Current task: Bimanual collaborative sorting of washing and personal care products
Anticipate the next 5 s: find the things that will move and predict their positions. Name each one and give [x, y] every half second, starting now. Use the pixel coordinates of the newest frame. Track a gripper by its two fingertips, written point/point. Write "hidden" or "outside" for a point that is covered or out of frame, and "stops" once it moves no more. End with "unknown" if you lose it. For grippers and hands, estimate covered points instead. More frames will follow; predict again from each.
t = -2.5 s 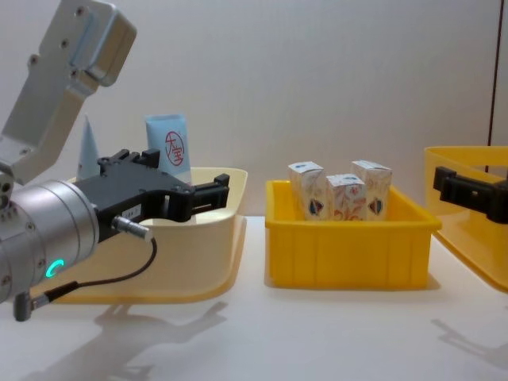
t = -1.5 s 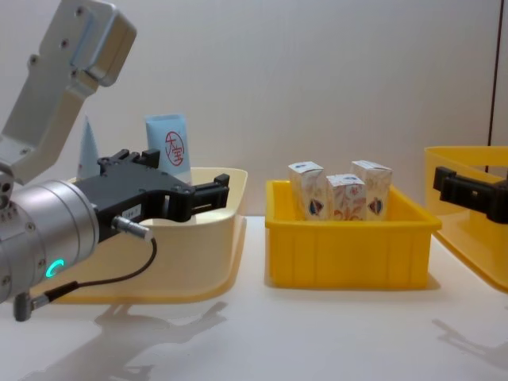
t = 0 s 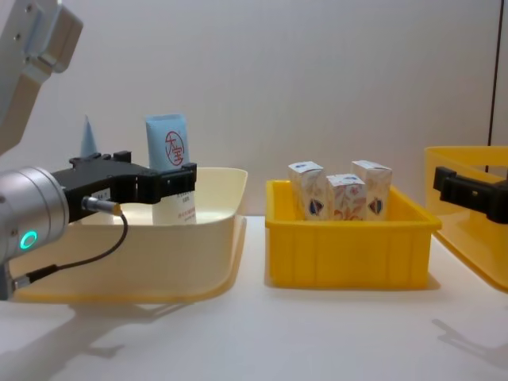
blue and white facial cleanser tube: [171, 188] [171, 188] [171, 188] [171, 188] [172, 188] [176, 178] [190, 134] [232, 83] [300, 65] [360, 76] [376, 87]
left gripper: [125, 160]/[191, 176] [121, 171]/[186, 182] [130, 173]/[190, 182] [144, 172]/[199, 178] [152, 172]/[195, 176] [168, 164]/[192, 165] [185, 117]/[207, 115] [228, 59]/[248, 56] [294, 38]/[314, 34] [357, 49]/[378, 46] [376, 60]/[397, 58]

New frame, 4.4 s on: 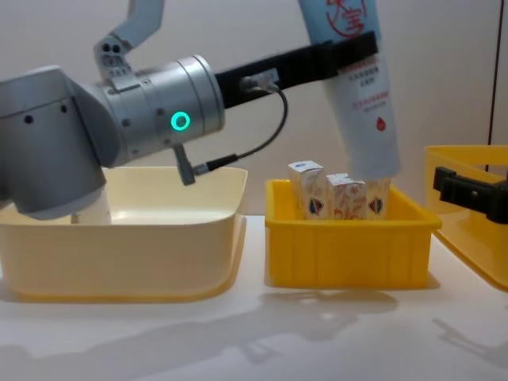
blue and white facial cleanser tube: [356, 74] [375, 87] [380, 90] [382, 92] [381, 91] [380, 90] [378, 92] [376, 92] [385, 88] [431, 67] hidden
left gripper: [352, 46]/[373, 43] [375, 60]/[395, 57] [381, 64]/[402, 62] [383, 65]/[403, 62] [383, 65]/[404, 63] [383, 65]/[405, 63] [382, 65]/[404, 64] [372, 66]/[413, 62] [360, 67]/[425, 62] stops
right gripper: [440, 180]/[506, 163] [440, 180]/[506, 163] [437, 174]/[506, 160] [415, 178]/[484, 161] [386, 172]/[454, 152] [348, 159]/[414, 141] [337, 161]/[346, 148] [334, 160]/[329, 148] [348, 154]/[342, 143] [392, 129]/[391, 119] outside

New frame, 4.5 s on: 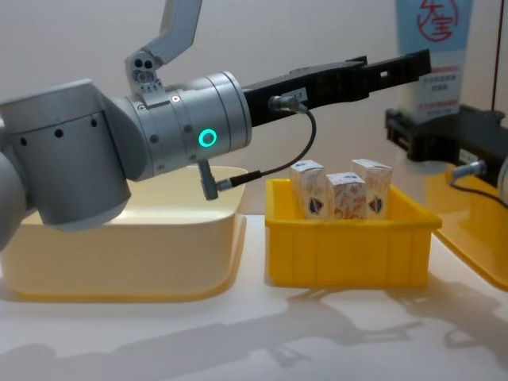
blue and white facial cleanser tube: [431, 67] hidden hidden hidden hidden hidden hidden hidden [500, 191] hidden hidden
translucent yellow bin with handle slot: [480, 214] [480, 214] [480, 214] [480, 214] [480, 214] [481, 212] [485, 203] [492, 184] [498, 170] [494, 176] [490, 186]
right gripper: [392, 129]/[391, 119] outside outside outside outside outside outside outside [501, 186]/[506, 177] [501, 174]/[506, 166] outside

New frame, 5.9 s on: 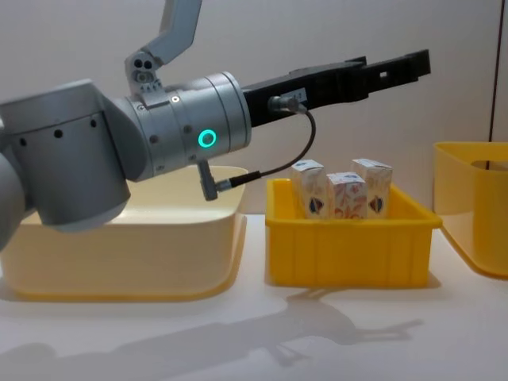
left gripper: [360, 67]/[425, 62] [310, 99]/[375, 104] [260, 131]/[325, 147] [214, 148]/[280, 171] [171, 155]/[239, 184] [153, 158]/[223, 190] stops
right gripper: outside outside [479, 144]/[506, 131] [467, 155]/[506, 141] [447, 173]/[506, 156] [435, 180]/[506, 165] [411, 173]/[483, 161] [379, 171]/[447, 160] [349, 175]/[413, 164] [323, 180]/[384, 169] [315, 190]/[371, 180]

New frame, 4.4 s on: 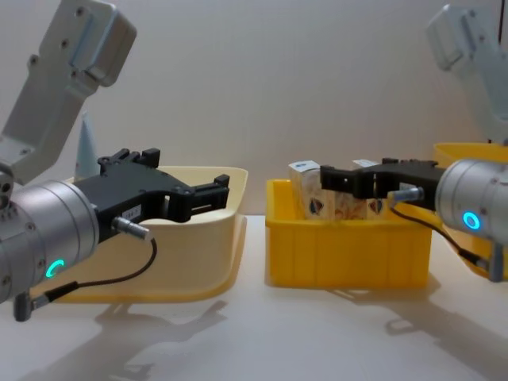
soap box with red floral pattern: [346, 216] [344, 216] [341, 215] [339, 202] [366, 144] [442, 56] hidden hidden hidden hidden hidden
right gripper: [325, 178]/[387, 167] [317, 188]/[374, 178] [312, 195]/[361, 187] [324, 180]/[357, 174] [351, 118]/[382, 115] [430, 28]/[461, 25] outside outside outside outside outside

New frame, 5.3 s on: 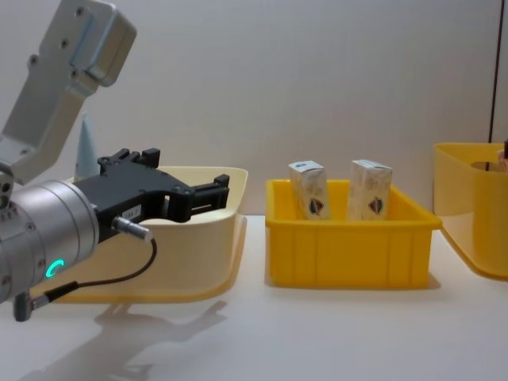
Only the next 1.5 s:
soap box with red floral pattern: [506, 172] [496, 191] hidden hidden
right gripper: [506, 149]/[506, 145] [506, 121]/[506, 117] [506, 75]/[506, 70] [503, 75]/[506, 68]

